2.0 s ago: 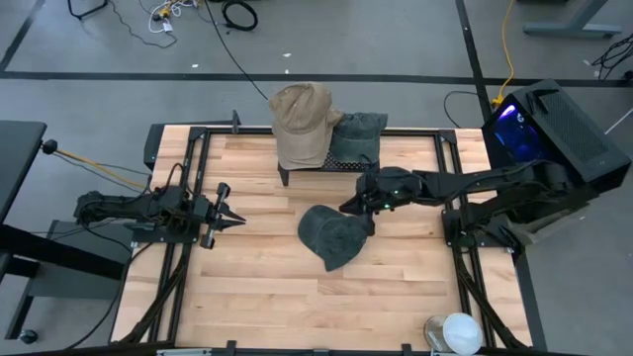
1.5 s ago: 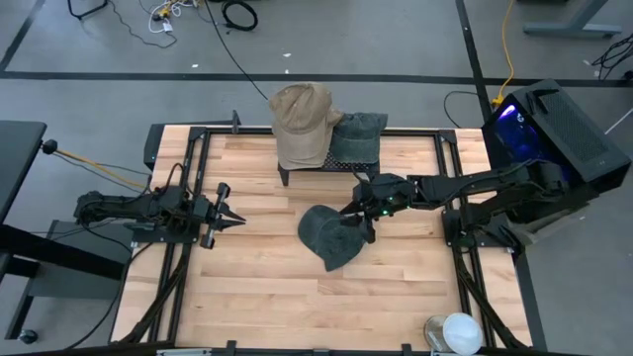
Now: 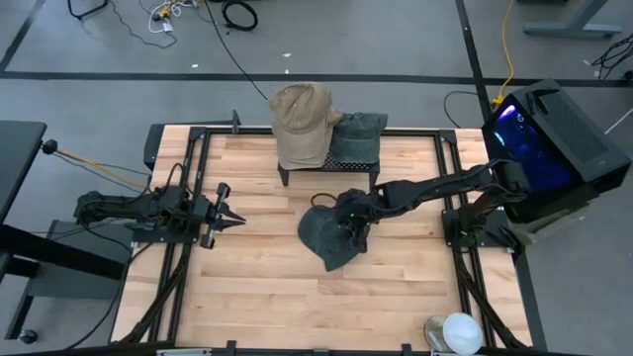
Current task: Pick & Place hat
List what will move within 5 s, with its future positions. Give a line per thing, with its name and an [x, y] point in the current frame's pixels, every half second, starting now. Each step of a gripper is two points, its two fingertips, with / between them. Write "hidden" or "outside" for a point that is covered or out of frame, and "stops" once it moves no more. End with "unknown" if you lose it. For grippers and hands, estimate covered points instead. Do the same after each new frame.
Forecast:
dark green baseball cap: [333, 236] [333, 236] [333, 236] [333, 237] [338, 240] [345, 238] [356, 221] [363, 188] [365, 181] [366, 194] [367, 225]
robot's right gripper: [342, 236]/[342, 222] [346, 239]/[346, 225] [346, 240]/[346, 227] [343, 234]/[343, 230] [345, 233]/[345, 232] [351, 228]/[351, 228] [366, 213]/[366, 213] [370, 182]/[370, 182] [370, 162]/[370, 162] [372, 177]/[372, 177] [372, 226]/[372, 226]

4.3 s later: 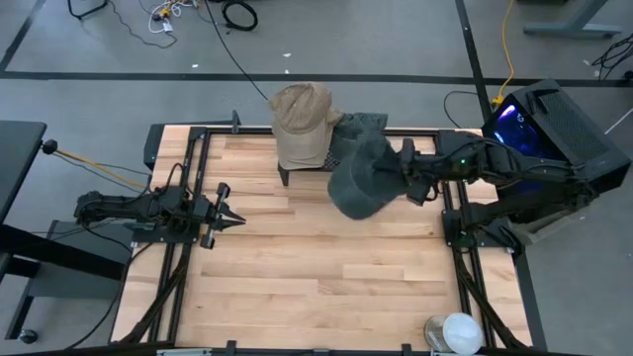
dark green baseball cap: [366, 177] [366, 220] [370, 234] [374, 249] [375, 258] stops
robot's right gripper: [373, 165]/[373, 165] [370, 206]/[370, 206] [373, 241]/[373, 241] [375, 249]/[375, 249] [377, 249]/[377, 249] [377, 249]/[374, 248] [377, 251]/[369, 244] [367, 225]/[364, 211] [382, 234]/[380, 222] [381, 232]/[381, 219] [377, 227]/[377, 214]

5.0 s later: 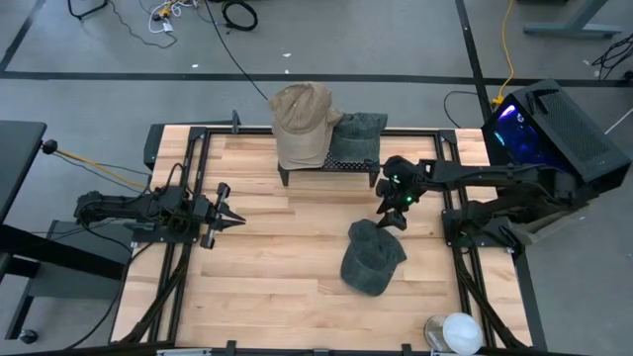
dark green baseball cap: [373, 257] [373, 257] [373, 257] [373, 258] [372, 260] [367, 255] [360, 231] [362, 213] [362, 197] [359, 186] [360, 159]
robot's right gripper: [377, 227]/[377, 214] [375, 226]/[375, 215] [375, 231]/[373, 221] [375, 230]/[374, 226] [376, 230]/[375, 229] [372, 228]/[372, 227] [370, 224]/[369, 223] [374, 211]/[372, 209] [380, 184]/[379, 181] [379, 169]/[377, 166] [378, 144]/[378, 140]

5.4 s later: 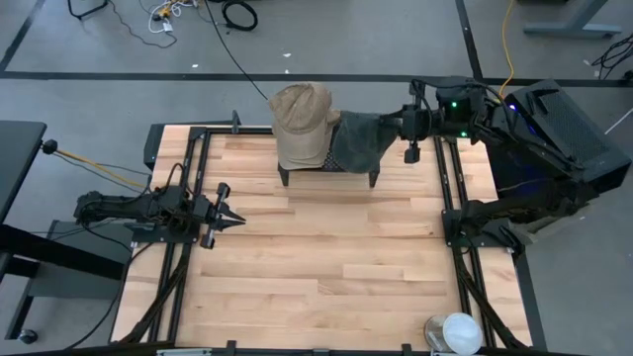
dark green baseball cap: [362, 140] [360, 134] [362, 129] [362, 129] [359, 129] [357, 127] stops
robot's right gripper: [379, 124]/[380, 120] [376, 114]/[376, 110] [379, 107]/[379, 103] [374, 109]/[374, 106] [366, 109]/[366, 105] [365, 103]/[366, 99] [370, 97]/[370, 93] [369, 98]/[371, 90] [370, 101]/[374, 84] [354, 123]/[357, 109] [337, 160]/[338, 155]

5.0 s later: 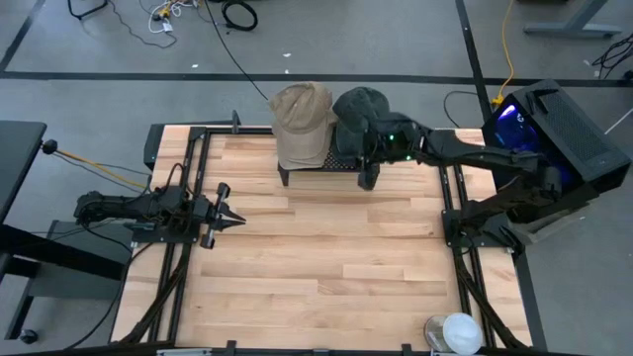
robot's right gripper: [337, 160]/[338, 155] [339, 186]/[339, 186] [346, 142]/[346, 142] [340, 119]/[340, 119] [338, 123]/[338, 123] [337, 121]/[337, 121] [343, 119]/[343, 119] [347, 119]/[347, 119] [341, 120]/[341, 120] [375, 111]/[375, 111] [392, 120]/[392, 120]

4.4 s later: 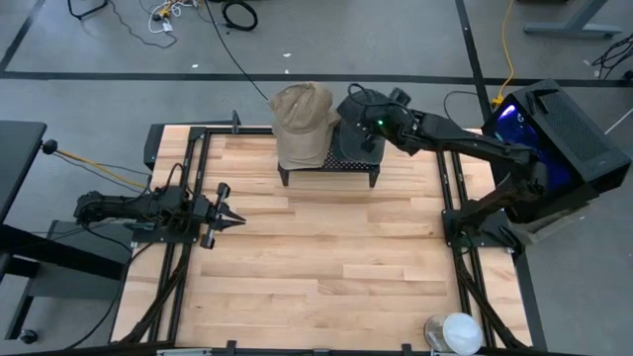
robot's right gripper: [368, 111]/[368, 111] [395, 116]/[395, 116] [380, 125]/[380, 125] [369, 124]/[369, 124] [381, 125]/[381, 125] [363, 153]/[363, 153] [342, 179]/[342, 179] [346, 196]/[346, 196] [363, 203]/[363, 203] [374, 210]/[374, 210] [380, 213]/[380, 213]

